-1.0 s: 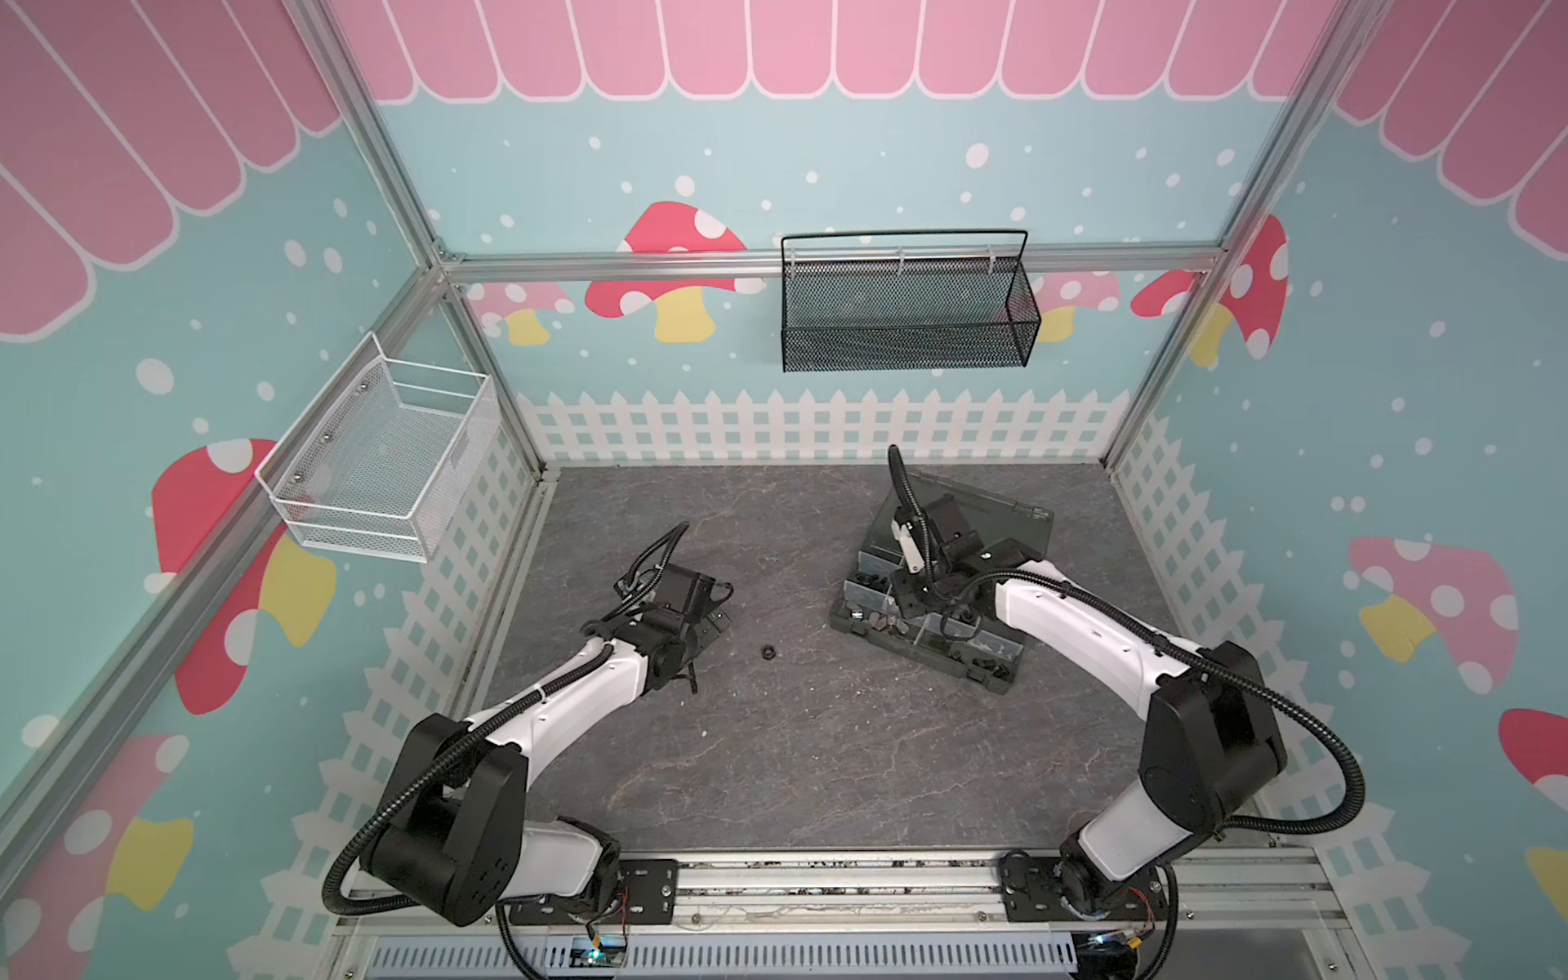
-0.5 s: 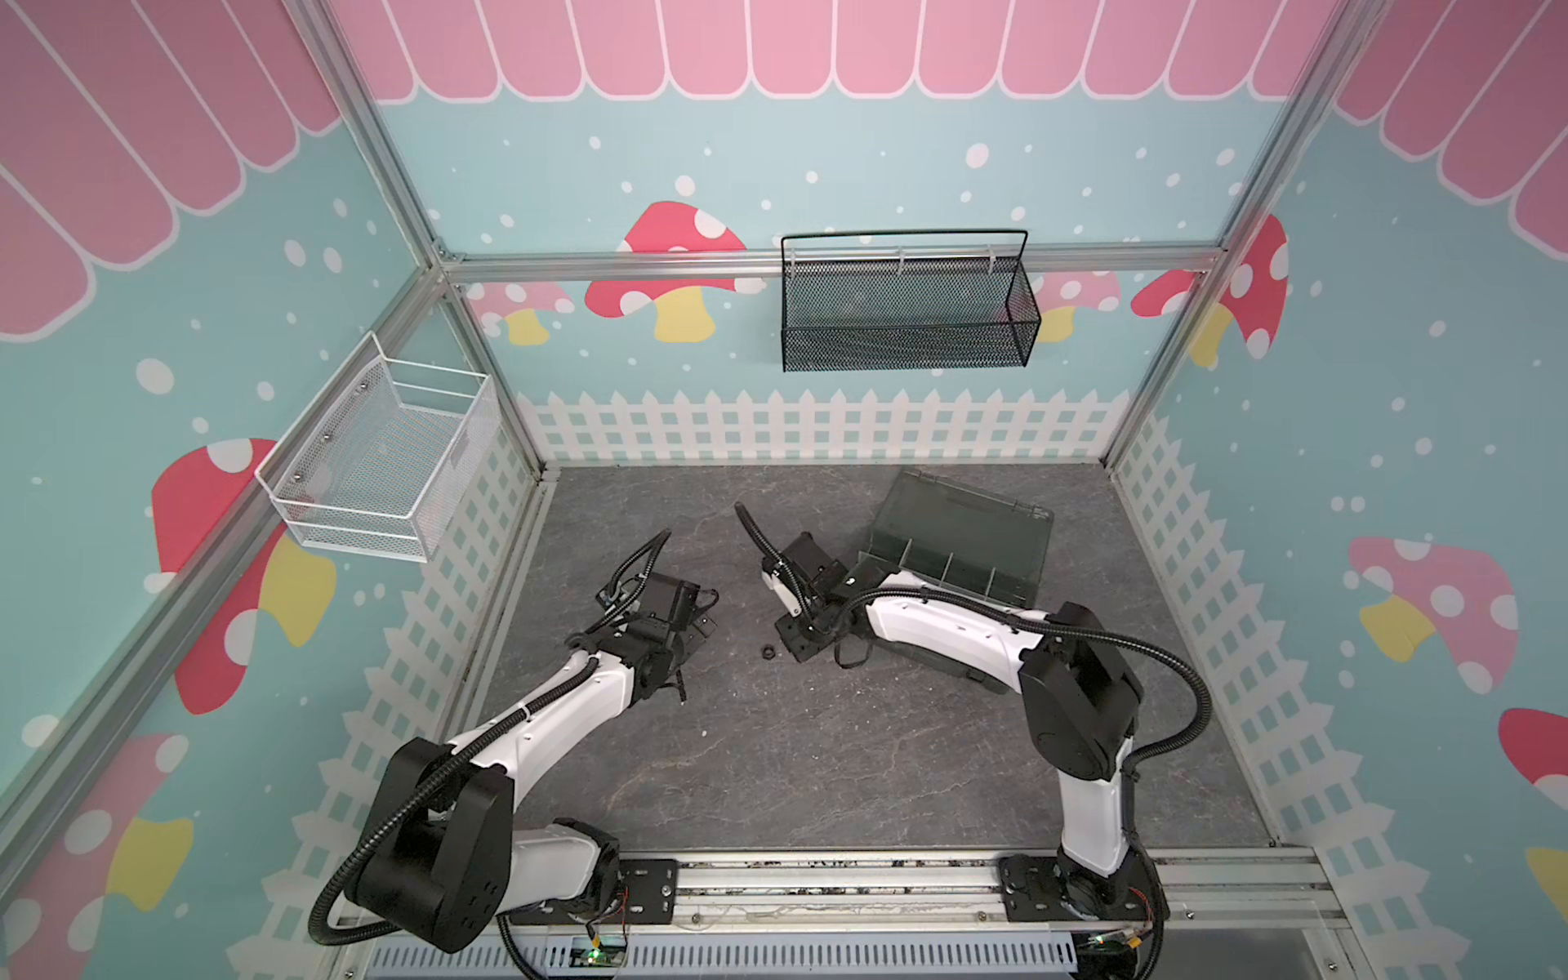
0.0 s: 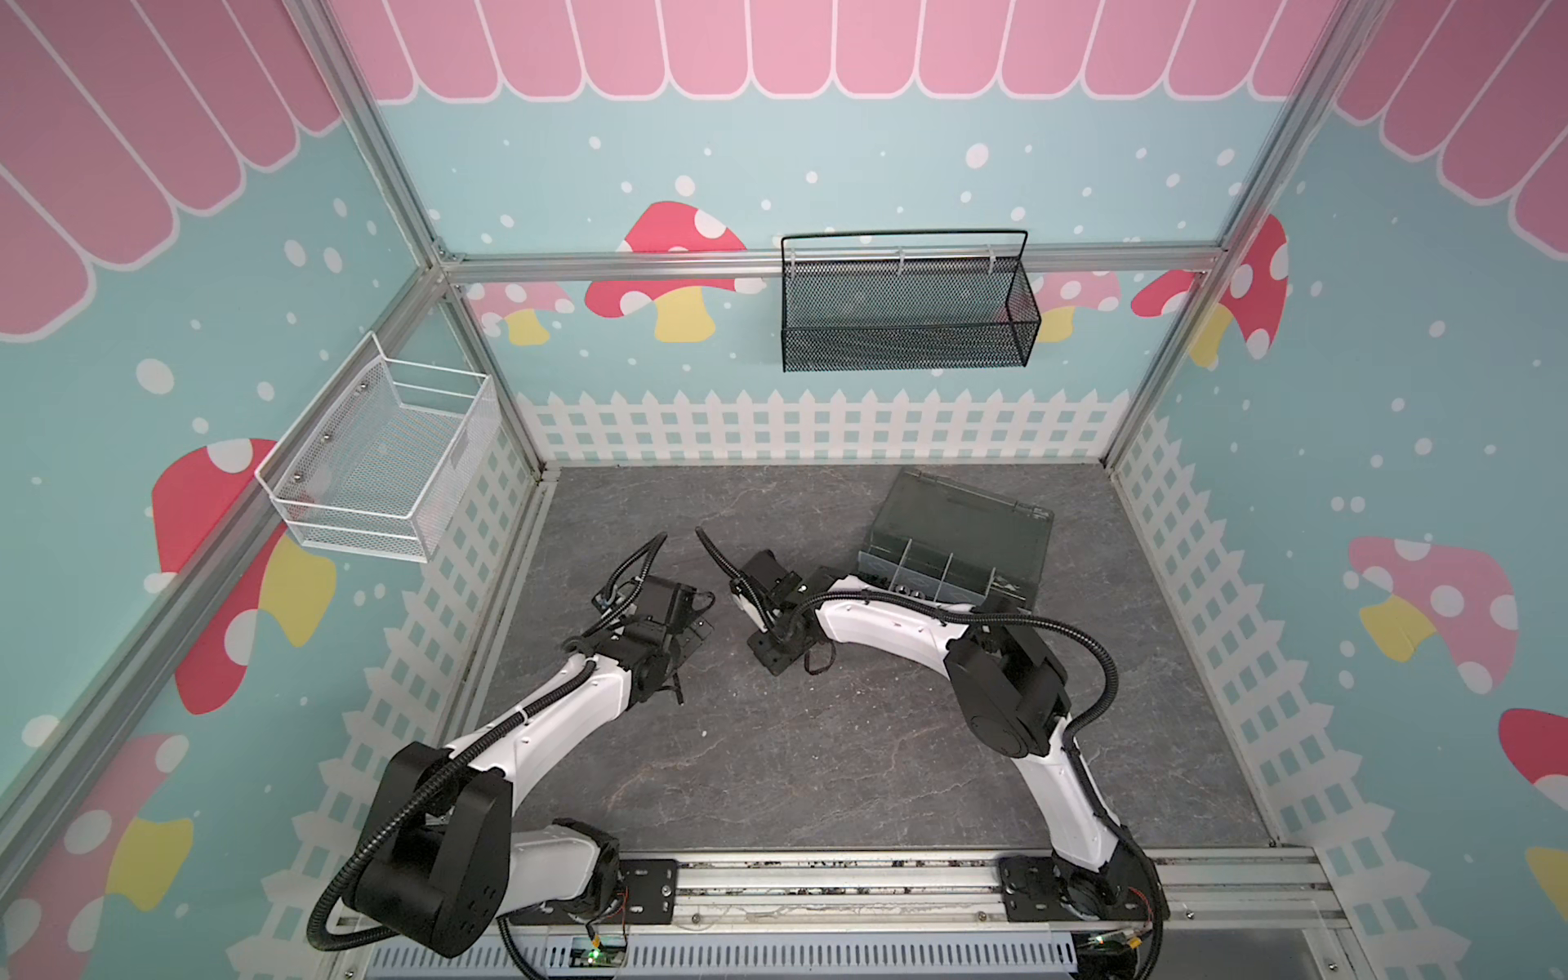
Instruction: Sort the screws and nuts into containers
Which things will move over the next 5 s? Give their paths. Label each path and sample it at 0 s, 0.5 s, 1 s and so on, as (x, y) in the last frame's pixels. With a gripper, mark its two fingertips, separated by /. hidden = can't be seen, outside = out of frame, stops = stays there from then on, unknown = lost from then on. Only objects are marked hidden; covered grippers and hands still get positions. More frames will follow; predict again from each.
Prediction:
robot's left gripper: (647, 667)/(691, 622) (647, 667)/(691, 622) (646, 667)/(690, 622) (645, 667)/(689, 621) (642, 667)/(686, 621) (642, 667)/(685, 620) (646, 669)/(689, 623) (646, 669)/(690, 624) (646, 669)/(690, 624) (643, 666)/(686, 620) (607, 639)/(657, 596)
robot's right gripper: (765, 660)/(786, 643) (761, 661)/(777, 647) (762, 660)/(771, 652) (767, 664)/(776, 656) (797, 650)/(807, 643) (911, 608)/(923, 605) (954, 599)/(966, 598) (953, 605)/(965, 604) (950, 607)/(970, 606) (960, 591)/(996, 590) (1001, 574)/(1067, 583)

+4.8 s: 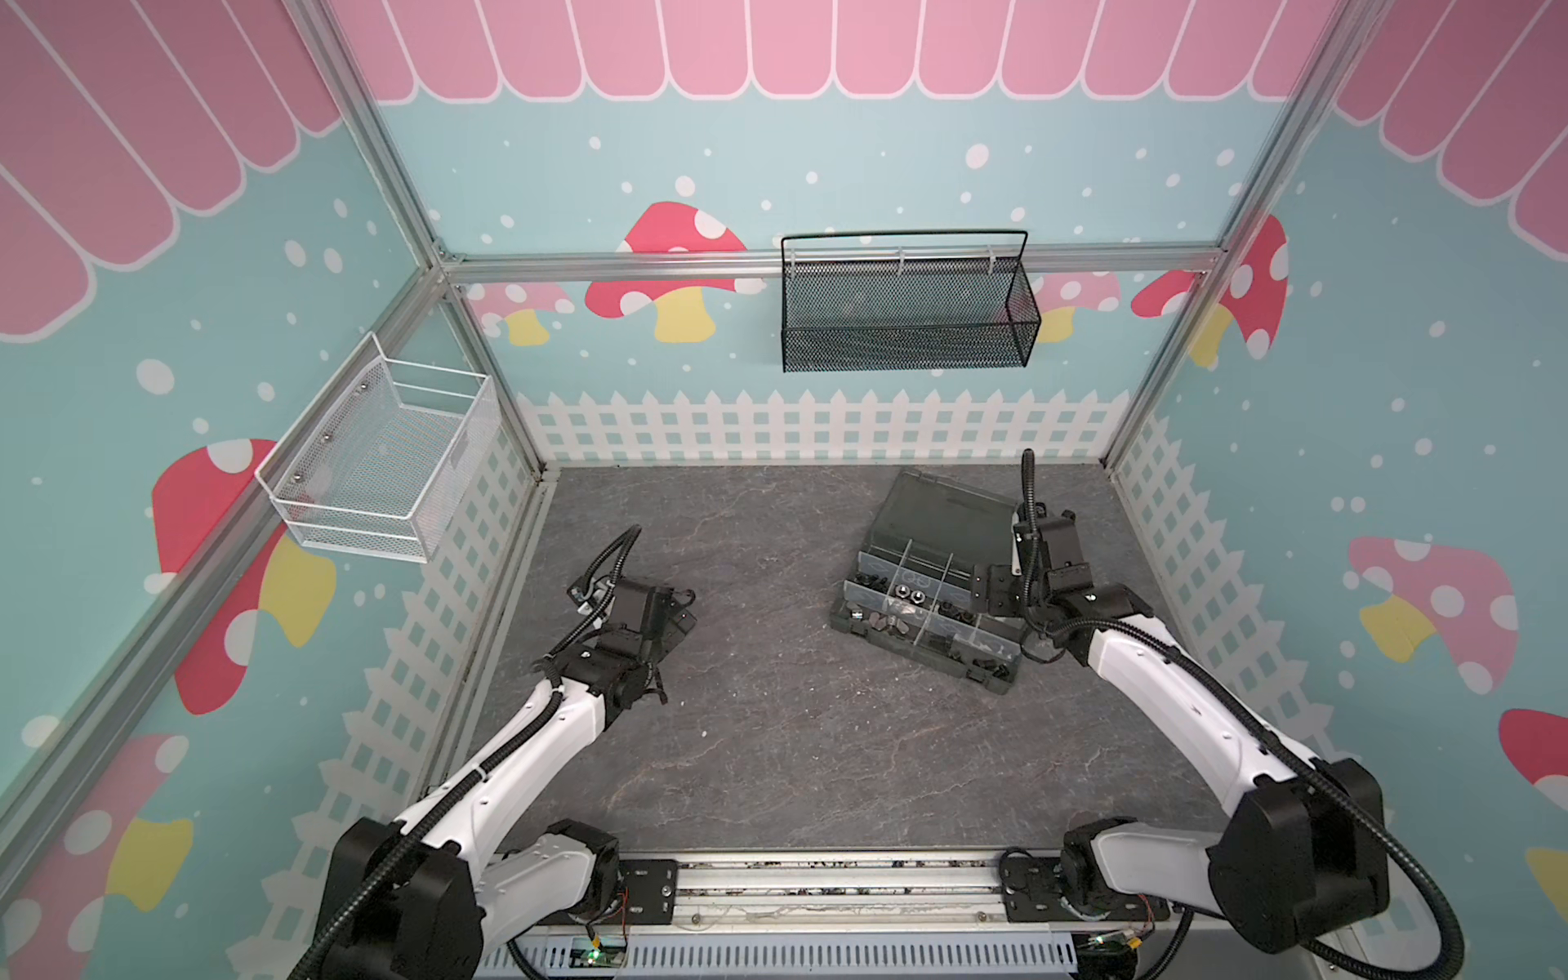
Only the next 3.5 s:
robot's left gripper: (625, 651)/(672, 606) (580, 641)/(637, 603) (566, 627)/(632, 602) (566, 611)/(632, 594) (593, 597)/(654, 587) (602, 576)/(661, 571) stops
robot's right gripper: (979, 579)/(1042, 583) (1021, 594)/(1089, 606) (1026, 614)/(1093, 624) (1038, 619)/(1105, 630) (1046, 606)/(1113, 616) (1032, 607)/(1097, 613) (1007, 587)/(1069, 581) (1006, 589)/(1067, 582)

